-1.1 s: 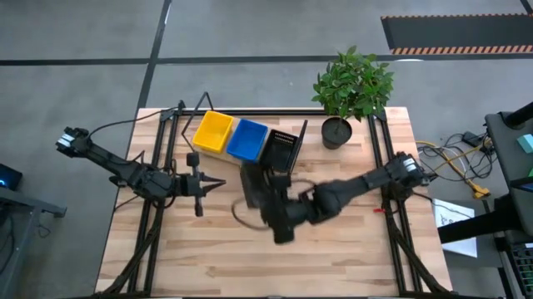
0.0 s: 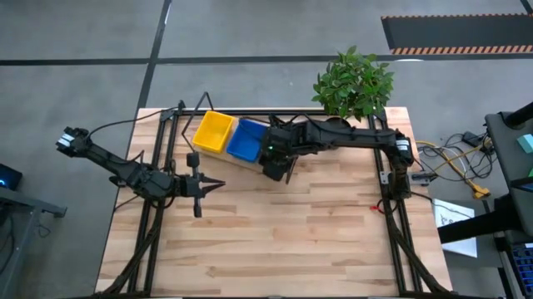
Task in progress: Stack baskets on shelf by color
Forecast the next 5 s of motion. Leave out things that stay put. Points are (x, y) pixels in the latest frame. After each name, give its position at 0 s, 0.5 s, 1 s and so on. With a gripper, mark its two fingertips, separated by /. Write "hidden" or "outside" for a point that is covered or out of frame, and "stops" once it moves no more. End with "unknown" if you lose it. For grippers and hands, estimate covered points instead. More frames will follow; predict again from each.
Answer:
robot's left gripper: (225, 182)/(225, 182) (225, 182)/(225, 182) (225, 183)/(225, 183) (225, 183)/(225, 183) (216, 204)/(216, 204) (203, 196)/(203, 196) (197, 181)/(197, 181) stops
robot's right gripper: (272, 154)/(272, 154) (277, 159)/(277, 159) (274, 160)/(275, 159) (272, 162)/(275, 157) (265, 198)/(265, 195) (302, 188)/(302, 188) (331, 168)/(331, 168) (348, 171)/(348, 171) (343, 174)/(343, 174) stops

